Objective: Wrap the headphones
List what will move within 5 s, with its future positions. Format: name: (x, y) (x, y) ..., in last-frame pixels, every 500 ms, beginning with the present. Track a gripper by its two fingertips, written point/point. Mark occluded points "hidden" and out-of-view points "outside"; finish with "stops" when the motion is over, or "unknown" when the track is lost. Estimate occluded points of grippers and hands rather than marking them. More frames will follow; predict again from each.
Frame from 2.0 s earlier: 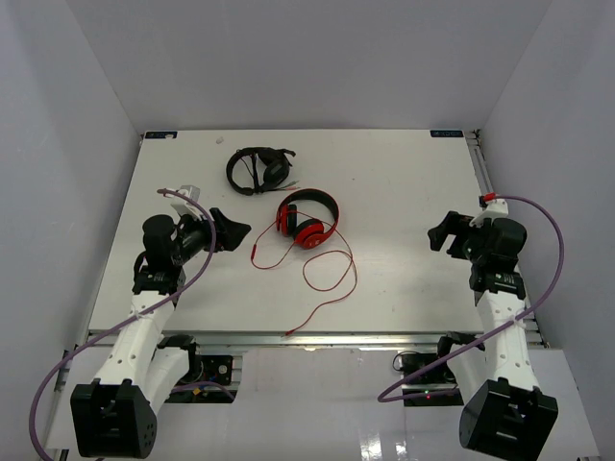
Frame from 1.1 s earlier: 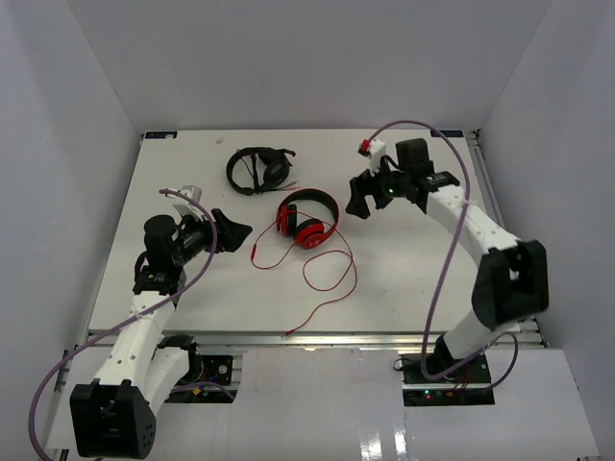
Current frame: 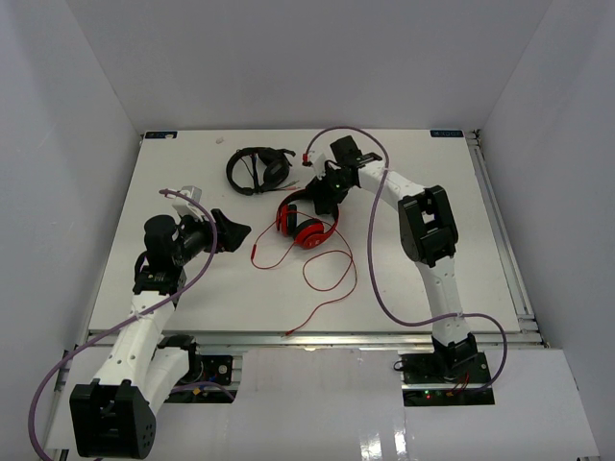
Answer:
red headphones with cable: (307, 222) (307, 223) (324, 222) (346, 196) (358, 185) (360, 180) (361, 179) (361, 182) (363, 190) (371, 197) (372, 199)
robot's left gripper: (226, 226)/(249, 227) (227, 226)/(249, 227) (242, 227)/(262, 232) (282, 241)/(298, 256) (339, 250)/(359, 276) (350, 245)/(369, 271) (358, 257)/(369, 273) (362, 279)/(364, 281) (340, 291)/(340, 291) (323, 279)/(323, 279) (295, 256)/(295, 256)
robot's right gripper: (317, 213)/(328, 198) (322, 206)/(325, 202) (341, 210)/(343, 209) (382, 185)/(384, 185) (395, 184)/(397, 185) (391, 183)/(393, 184) (390, 185)/(392, 186) (389, 184)/(391, 185) (382, 187)/(383, 187) (382, 185)/(383, 185) (386, 184)/(388, 184)

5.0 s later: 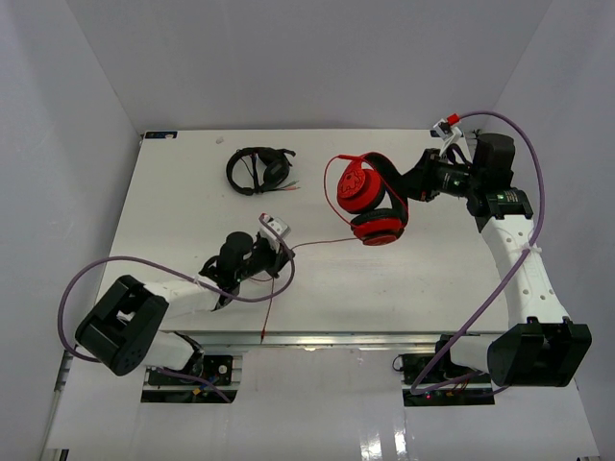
red headphones with cable: (372, 199) (372, 210) (378, 224) (374, 238) (371, 234) (367, 233) (359, 233) (352, 233) (347, 241) (349, 245) (347, 230)
robot's left gripper: (294, 253)/(294, 253) (283, 223)/(283, 223) (297, 204)/(297, 204) (306, 217)/(306, 217) (308, 210)/(308, 210) (307, 202)/(307, 202) (314, 191)/(314, 191) (320, 187)/(320, 187) (320, 175)/(320, 175) (320, 174)/(320, 174) (324, 181)/(324, 181)
robot's right gripper: (387, 185)/(388, 184) (393, 192)/(394, 191) (401, 197)/(403, 196) (398, 206)/(400, 205) (397, 201)/(399, 199) (396, 198)/(398, 196) (391, 204)/(393, 202) (380, 209)/(382, 208) (373, 218)/(375, 217) (375, 222)/(377, 221) (378, 212)/(380, 211)

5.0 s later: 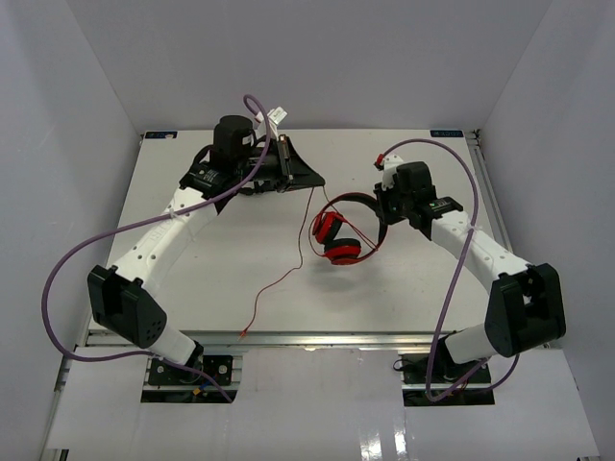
red headphones with cable: (347, 230) (344, 208) (348, 196) (352, 193) (354, 191) (351, 193) (346, 200) (345, 201) (344, 201) (344, 202) (351, 211)
robot's left gripper: (324, 181)/(324, 181) (345, 198)/(345, 198) (351, 207)/(351, 207) (357, 225)/(360, 224) (343, 244)/(358, 243) (306, 279)/(322, 296) (310, 269)/(323, 293) (328, 282)/(334, 307) (331, 289)/(335, 302) (334, 293)/(334, 293) (312, 279)/(312, 279)
robot's right gripper: (378, 212)/(380, 211) (375, 198)/(377, 198) (377, 194)/(380, 194) (381, 193)/(383, 193) (385, 192)/(387, 193) (383, 193)/(385, 193) (373, 194)/(375, 194) (372, 194)/(374, 194) (371, 194)/(372, 194) (370, 195)/(371, 195) (376, 192)/(378, 191)

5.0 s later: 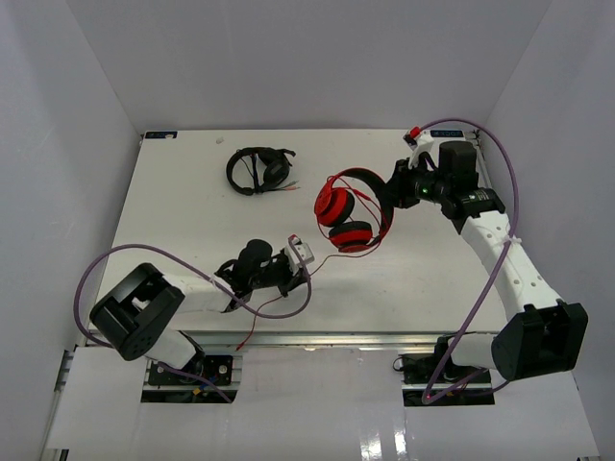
red headphones with cable: (352, 211) (358, 245) (365, 252) (365, 241) (361, 233) (355, 225) (349, 219) (348, 212) (350, 208) (355, 205) (357, 205)
robot's left gripper: (310, 277)/(310, 277) (302, 250)/(302, 250) (311, 240)/(311, 240) (324, 239)/(324, 239) (331, 230)/(331, 230) (334, 222)/(334, 222) (333, 203)/(333, 202) (347, 206)/(349, 203) (367, 225)/(369, 223) (378, 236)/(386, 233) (369, 236)/(383, 240)
robot's right gripper: (377, 193)/(378, 192) (377, 214)/(378, 212) (388, 222)/(389, 220) (389, 210)/(390, 208) (386, 208)/(388, 207) (382, 203)/(384, 202) (379, 204)/(381, 204) (381, 204)/(383, 204) (381, 202)/(383, 202) (384, 203)/(386, 203) (387, 202)/(389, 202)

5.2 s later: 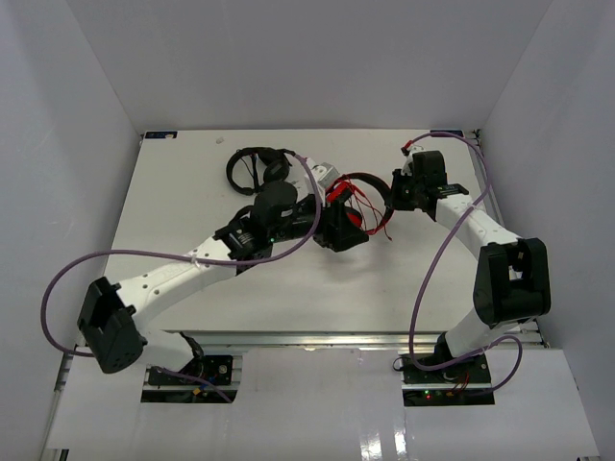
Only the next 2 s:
red headphones with cable: (357, 205) (356, 217) (354, 226) stops
robot's left gripper: (351, 226)/(367, 236) (284, 242)/(307, 258) (254, 247)/(281, 264) (247, 240)/(276, 257) (246, 238)/(275, 255)
robot's right gripper: (387, 202)/(389, 202) (385, 218)/(387, 218) (380, 218)/(389, 218) (384, 209)/(412, 202) (399, 230)/(429, 220)

